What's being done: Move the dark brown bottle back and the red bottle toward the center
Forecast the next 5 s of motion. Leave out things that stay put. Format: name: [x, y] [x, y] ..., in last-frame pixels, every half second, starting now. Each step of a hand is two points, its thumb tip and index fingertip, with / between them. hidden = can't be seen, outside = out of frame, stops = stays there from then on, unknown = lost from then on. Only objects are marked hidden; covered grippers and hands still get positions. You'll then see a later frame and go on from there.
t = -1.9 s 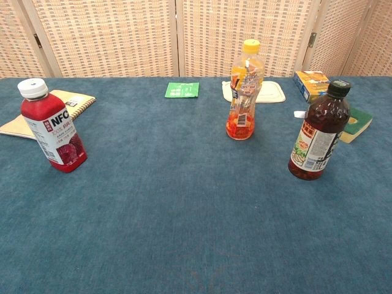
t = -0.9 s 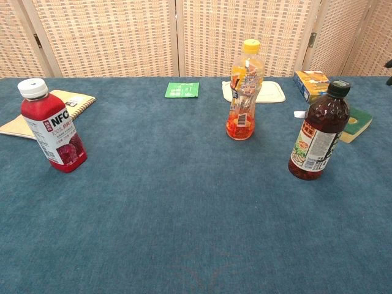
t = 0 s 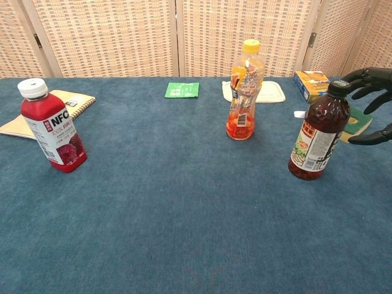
dark brown bottle with black cap: [319, 132] [319, 132] [319, 132] [318, 132] [322, 120] [321, 99] [314, 91] [308, 88] [302, 95] [303, 100] [303, 100]
right hand: [349, 140]/[337, 83] [334, 143]/[323, 89] [322, 146]/[312, 93] [317, 140]/[315, 100] [320, 128]/[320, 89] [318, 107]/[320, 71] [311, 98]/[314, 64] [305, 94]/[308, 61] [298, 99]/[302, 67] [300, 105]/[303, 72] [304, 105]/[303, 62]

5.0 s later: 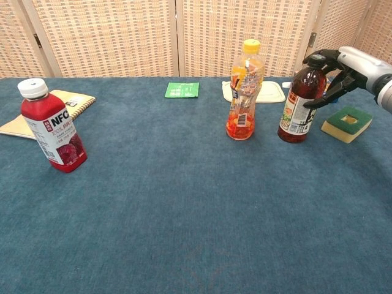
left hand: outside outside outside outside outside outside [0, 138]/[6, 87] [13, 137]/[21, 89] [38, 133]/[43, 90] [54, 133]/[57, 95] [56, 132]/[53, 99]
right hand: [304, 105]/[303, 62] [313, 96]/[314, 43] [338, 82]/[338, 15] outside outside outside outside outside outside outside outside

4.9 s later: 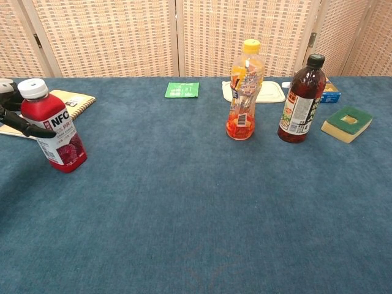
red juice bottle with white cap: [53, 127] [54, 120] [61, 101] [85, 90] [109, 86] [128, 87] [139, 89] [148, 93] [153, 98] stops
left hand: [56, 134]/[53, 100] [59, 125]/[52, 94] [67, 108]/[61, 75] [91, 97]/[86, 66] [116, 91]/[110, 62] [136, 92]/[129, 63] [148, 95]/[140, 66] [157, 100]/[150, 71] [162, 105]/[155, 76] [162, 108]/[155, 74] [156, 105]/[150, 65]

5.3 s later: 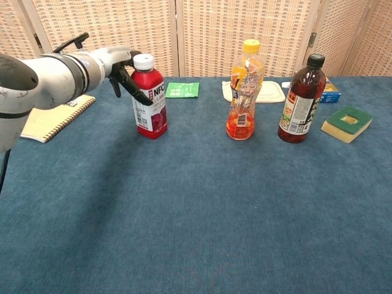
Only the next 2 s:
left hand: [152, 103]/[146, 59] [131, 104]/[128, 59] [81, 101]/[83, 49] [26, 114]/[38, 66] outside

